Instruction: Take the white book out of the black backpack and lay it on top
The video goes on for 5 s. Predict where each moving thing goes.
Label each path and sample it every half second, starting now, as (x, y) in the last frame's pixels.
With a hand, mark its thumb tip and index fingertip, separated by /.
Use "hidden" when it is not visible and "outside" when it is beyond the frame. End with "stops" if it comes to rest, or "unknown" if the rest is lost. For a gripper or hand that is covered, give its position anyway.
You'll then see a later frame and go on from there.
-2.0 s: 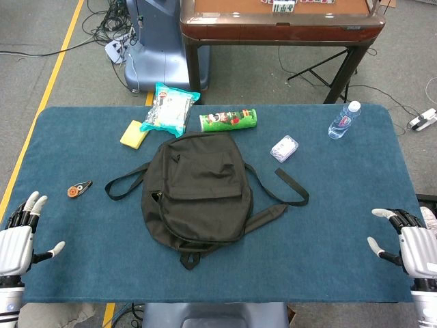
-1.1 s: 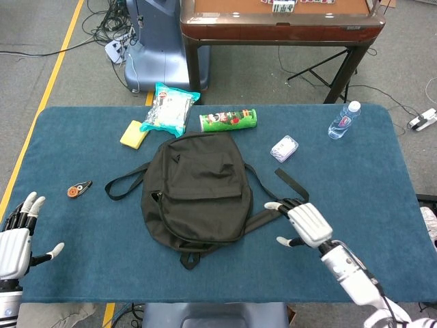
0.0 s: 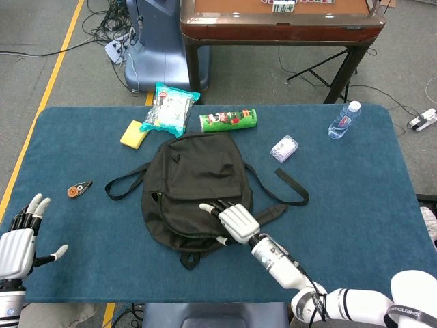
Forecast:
left robot hand: (67, 246)/(49, 200) (65, 246)/(46, 199) (78, 233)/(64, 186) (137, 228)/(142, 197) (188, 227)/(199, 204) (201, 223)/(212, 202) (202, 232)/(218, 206) (198, 234)/(215, 205) (199, 226)/(213, 192) (211, 233)/(226, 200) (214, 242)/(231, 219)
right robot hand: (217, 238)/(200, 206) (217, 216)/(207, 206) (221, 193)/(214, 184) (224, 176)/(218, 167) (221, 169)/(216, 159) (219, 166)/(214, 157) (227, 161)/(223, 151) (230, 161)/(227, 152) (229, 163)/(225, 154) (232, 163)/(228, 154) (234, 163)/(229, 154)

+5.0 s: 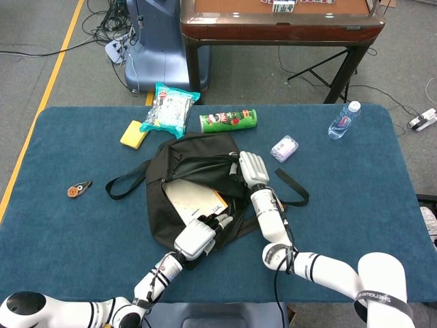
white book: (195, 200) (195, 200) (195, 200) (195, 199) (194, 196) (191, 192) (185, 190) (168, 186) (136, 162) (117, 158) (137, 174)
left robot hand: (214, 242)/(231, 219) (209, 238)/(226, 205) (208, 233)/(223, 196) (206, 230)/(220, 193) (202, 220)/(214, 191) (198, 206)/(204, 190) (187, 199)/(190, 188) (154, 190)/(158, 176) (117, 163)/(117, 153) (107, 157)/(107, 148) (132, 170)/(132, 155)
right robot hand: (234, 163)/(229, 154) (234, 164)/(230, 154) (235, 164)/(231, 155) (235, 164)/(231, 156) (235, 164)/(231, 156) (235, 163)/(231, 154) (236, 162)/(232, 153) (236, 165)/(232, 156) (234, 174)/(229, 165) (222, 203)/(215, 187) (224, 229)/(214, 182)

